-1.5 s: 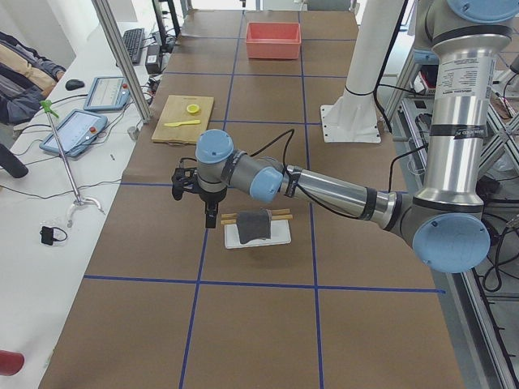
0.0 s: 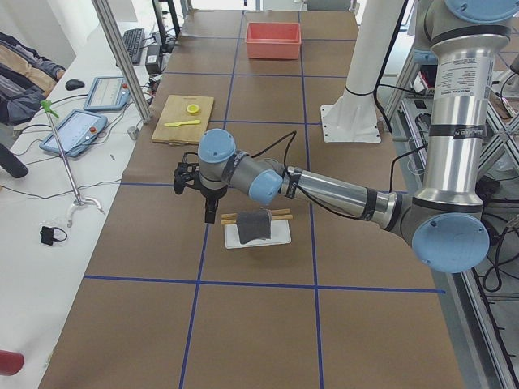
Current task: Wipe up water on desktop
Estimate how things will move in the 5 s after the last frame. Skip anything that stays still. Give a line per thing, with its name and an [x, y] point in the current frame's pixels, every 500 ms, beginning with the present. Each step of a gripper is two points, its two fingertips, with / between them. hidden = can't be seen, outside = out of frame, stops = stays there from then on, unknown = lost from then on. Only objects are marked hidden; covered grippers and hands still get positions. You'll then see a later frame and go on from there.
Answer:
dark grey cloth: [254, 226] [254, 226] [254, 226] [254, 226] [254, 226] [256, 226] [261, 226] [266, 224] [269, 220] [263, 200] [244, 157]
robot's left gripper: [210, 219]/[214, 194] [214, 219]/[219, 194] [222, 219]/[225, 194] [237, 215]/[234, 191] [241, 222]/[238, 199] [248, 224]/[244, 205] [254, 222]/[251, 207] [261, 222]/[258, 210] [265, 211]/[265, 211] [267, 197]/[267, 197] [240, 151]/[240, 151]

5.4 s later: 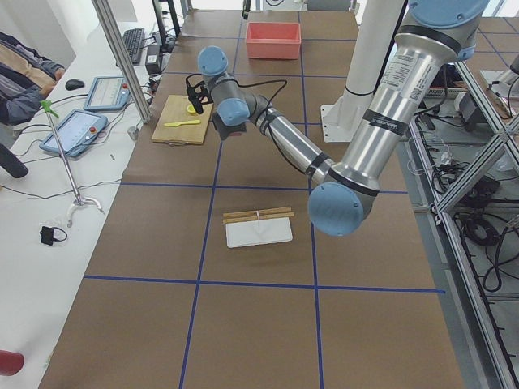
dark grey cloth: [230, 124] [235, 103] [240, 82] [243, 77] [245, 75] [248, 74] [257, 77] [270, 80] [274, 80] [272, 77] [269, 78]
robot's left gripper: [226, 111]/[226, 111] [229, 79]/[229, 79] [239, 68]/[239, 68] [244, 64]/[244, 64] [245, 63]/[245, 63] [246, 62]/[246, 62] [245, 62]/[239, 52] [228, 76]/[218, 55] [211, 116]/[206, 94] [202, 142]/[200, 119] [195, 155]/[196, 133]
robot's right gripper: [247, 20]/[245, 18] [249, 39]/[244, 36] [258, 64]/[249, 58] [260, 76]/[251, 68] [256, 75]/[251, 70] [254, 73]/[253, 73] [257, 76]/[257, 76] [272, 89]/[272, 89] [282, 98]/[282, 98] [277, 88]/[277, 88] [274, 70]/[274, 70]

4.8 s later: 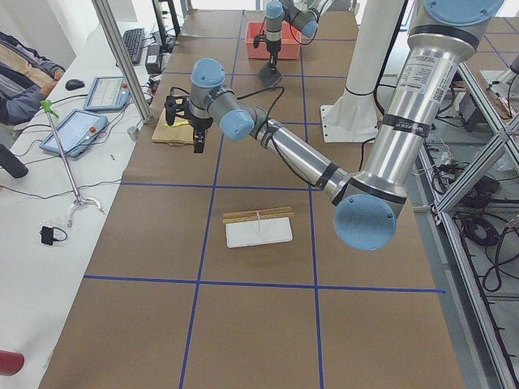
dark grey cloth: [270, 75] [267, 85] [264, 94] [262, 87] [261, 73] [260, 71] [258, 69] [259, 41] [265, 25] [273, 23] [274, 32]
robot's left gripper: [196, 152]/[197, 130] [191, 169]/[195, 147] [185, 195]/[193, 173] [182, 201]/[190, 178] [182, 212]/[192, 189] [182, 217]/[192, 193] [181, 216]/[191, 192] stops
robot's right gripper: [274, 74]/[274, 73] [273, 79]/[273, 79] [268, 100]/[268, 100] [266, 77]/[266, 76] [267, 82]/[267, 81] [267, 97]/[268, 97] [262, 68]/[262, 67] [259, 39]/[259, 38] [273, 19]/[273, 18] [277, 20]/[277, 19] [277, 22]/[277, 17]

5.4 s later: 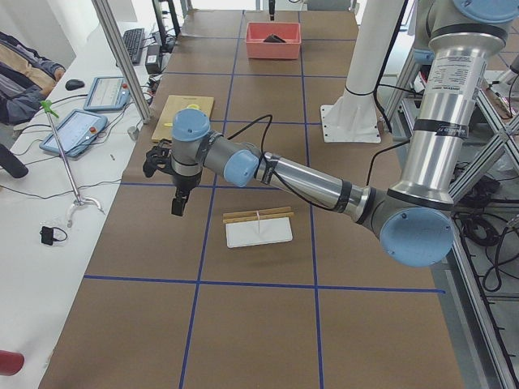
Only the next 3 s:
robot's left gripper: [179, 214]/[189, 191] [171, 233]/[184, 209] [171, 247]/[182, 222] [184, 250]/[193, 224] [193, 238]/[203, 212] [196, 231]/[208, 207] [197, 222]/[211, 199]
robot's right gripper: [273, 21]/[274, 15] [259, 20]/[260, 13] [253, 17]/[253, 10] [251, 17]/[252, 10] [251, 15]/[251, 9] stops

